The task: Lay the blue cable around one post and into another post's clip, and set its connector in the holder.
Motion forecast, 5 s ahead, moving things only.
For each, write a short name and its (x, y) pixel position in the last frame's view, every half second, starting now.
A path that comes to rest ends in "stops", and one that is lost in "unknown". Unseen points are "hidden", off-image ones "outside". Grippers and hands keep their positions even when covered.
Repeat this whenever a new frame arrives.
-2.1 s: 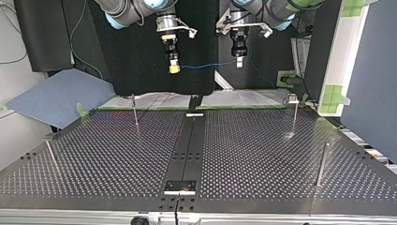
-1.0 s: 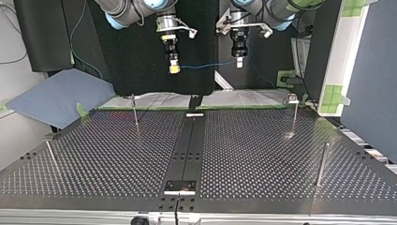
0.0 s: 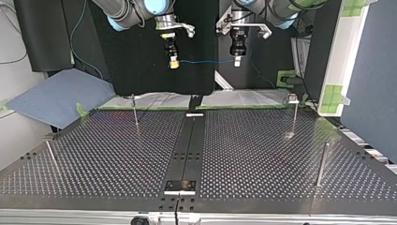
blue cable: (226, 61) (229, 72) (232, 84) (238, 94) (251, 103) (273, 115) (279, 124) (286, 133) (294, 141) (304, 149) (301, 154)
robot's left gripper: (237, 65) (242, 74) (251, 87) (267, 94) (285, 103) (322, 119) (340, 132) (355, 145) (365, 161) (380, 168) (365, 173)
robot's right gripper: (174, 63) (172, 71) (169, 85) (165, 101) (175, 107) (188, 114) (193, 121) (195, 126) (199, 132) (207, 139) (209, 144)

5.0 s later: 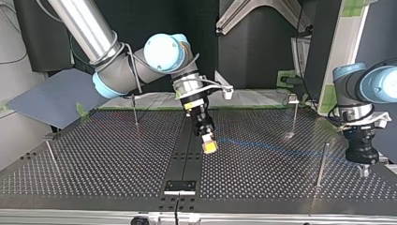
blue cable: (301, 154) (293, 155) (286, 157) (281, 158) (276, 156) (270, 154) (258, 150) (246, 142) (242, 136) (241, 133) (241, 131)
robot's left gripper: (365, 173) (360, 173) (348, 172) (342, 165) (330, 161) (333, 157) (329, 157) stops
robot's right gripper: (209, 144) (199, 149) (192, 153) (191, 144) (189, 131) (177, 125) (156, 120) (132, 113) (113, 97) (100, 85) (93, 75)

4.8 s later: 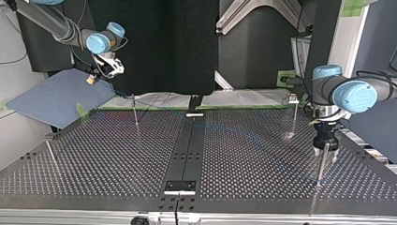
blue cable: (241, 132) (242, 130) (243, 128) (244, 127) (245, 126) (248, 124) (254, 121) stops
robot's left gripper: (326, 157) (325, 157) (324, 156) (325, 156) (325, 156) (319, 153) (302, 143) (288, 132) (296, 114) (316, 124) (333, 135)
robot's right gripper: (93, 79) (99, 69) (106, 73) (105, 75) (106, 82) (111, 83) (117, 84) stops

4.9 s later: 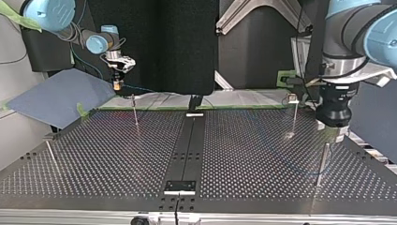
robot's left gripper: (331, 133) (338, 141) (329, 136) (331, 132) (341, 126) (346, 124) (346, 123) (345, 124) (335, 131) (286, 122) (256, 105)

